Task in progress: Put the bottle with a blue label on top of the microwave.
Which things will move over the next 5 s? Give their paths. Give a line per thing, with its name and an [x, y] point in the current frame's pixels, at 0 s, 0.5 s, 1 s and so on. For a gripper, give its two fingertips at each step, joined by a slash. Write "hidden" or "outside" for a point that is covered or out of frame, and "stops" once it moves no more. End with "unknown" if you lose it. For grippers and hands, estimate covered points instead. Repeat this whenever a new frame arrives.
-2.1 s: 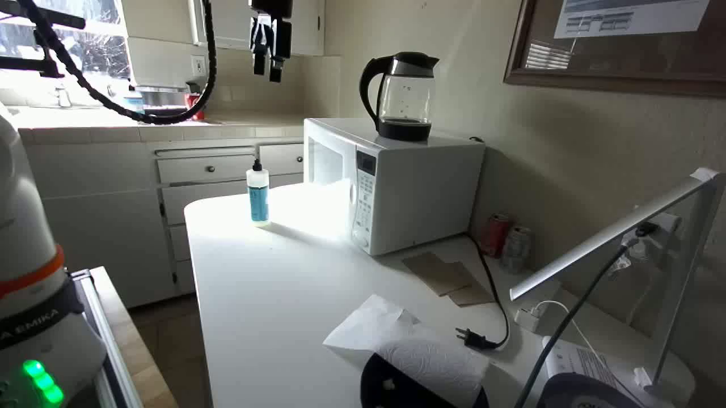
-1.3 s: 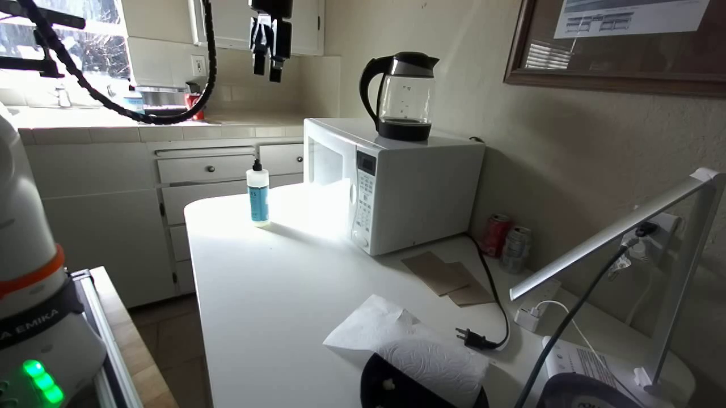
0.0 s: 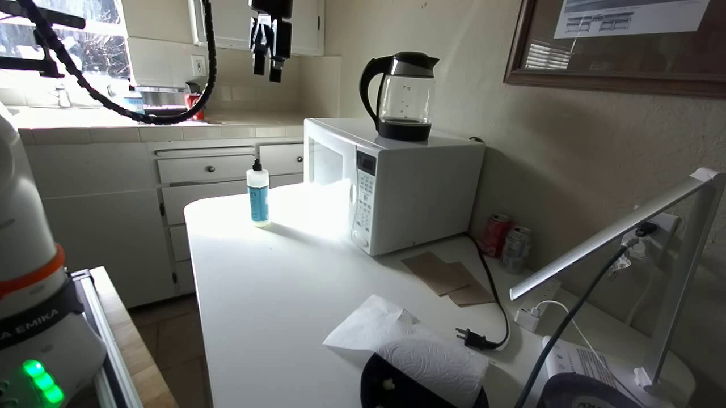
gripper: [276, 82]/[260, 76] [276, 82]/[260, 76] [276, 82]/[260, 76] [283, 77]/[264, 71] [289, 90]/[263, 82] [287, 94]/[260, 85] [280, 100]/[253, 91] [245, 142]/[217, 135] [261, 166]/[233, 162] [269, 174]/[243, 169] [267, 178]/[243, 173]

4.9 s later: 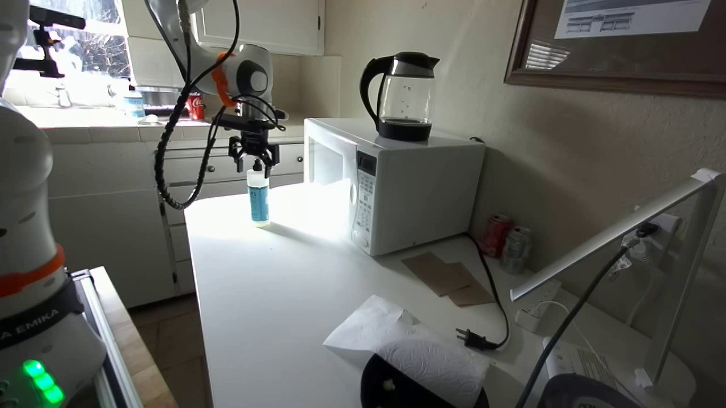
bottle with blue label: [259, 196] [260, 195] [258, 194] [258, 194] [259, 193] [260, 183] [269, 138] [278, 93] [288, 68] [300, 74] [315, 79]
gripper: [267, 177]/[242, 172] [265, 179]/[248, 176] [269, 180]/[245, 175] [270, 180]/[244, 175] [271, 179]/[251, 176] [268, 177]/[250, 174] [274, 136]/[254, 134] [285, 72]/[265, 67] [300, 54]/[280, 49] [308, 60]/[288, 57] [327, 64]/[308, 62]

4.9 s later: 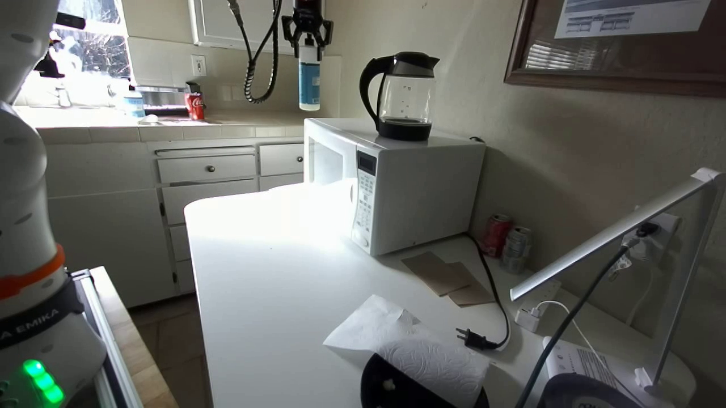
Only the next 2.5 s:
bottle with blue label: [310, 75] [329, 92] [336, 92] [343, 91] stops
gripper: [320, 61]/[300, 59] [340, 78]/[321, 76] [347, 77]/[329, 76] [354, 76]/[335, 75] [357, 78]/[338, 76] [363, 73]/[338, 72]

